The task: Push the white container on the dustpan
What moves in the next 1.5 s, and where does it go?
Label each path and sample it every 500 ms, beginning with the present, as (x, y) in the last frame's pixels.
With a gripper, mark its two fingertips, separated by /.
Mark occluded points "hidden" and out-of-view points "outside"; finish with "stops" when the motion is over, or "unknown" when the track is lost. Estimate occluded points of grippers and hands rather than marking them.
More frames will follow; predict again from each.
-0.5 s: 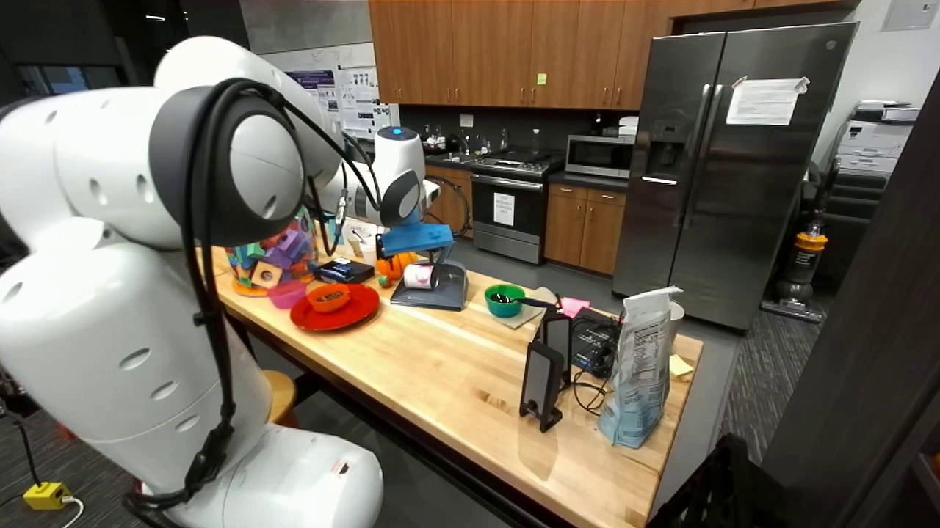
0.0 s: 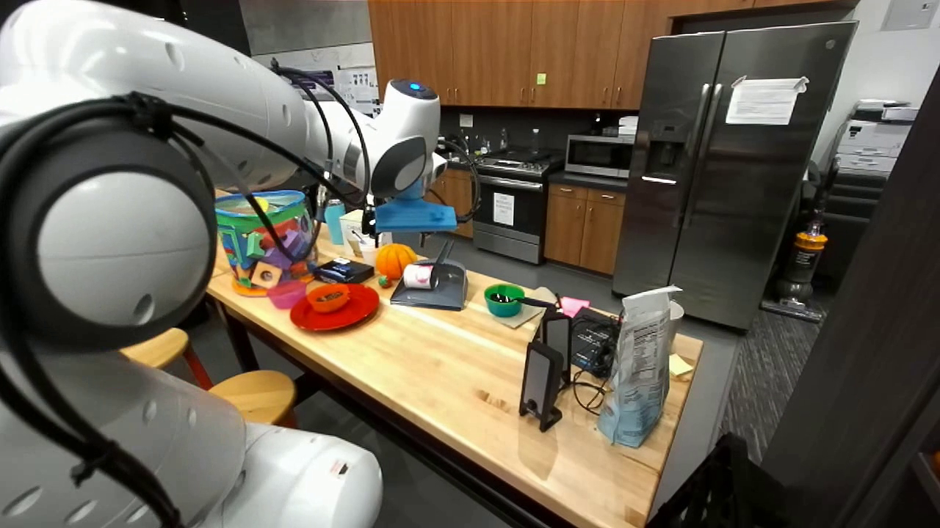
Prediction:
gripper: (420, 246)/(379, 247) (400, 256)/(358, 249) stops

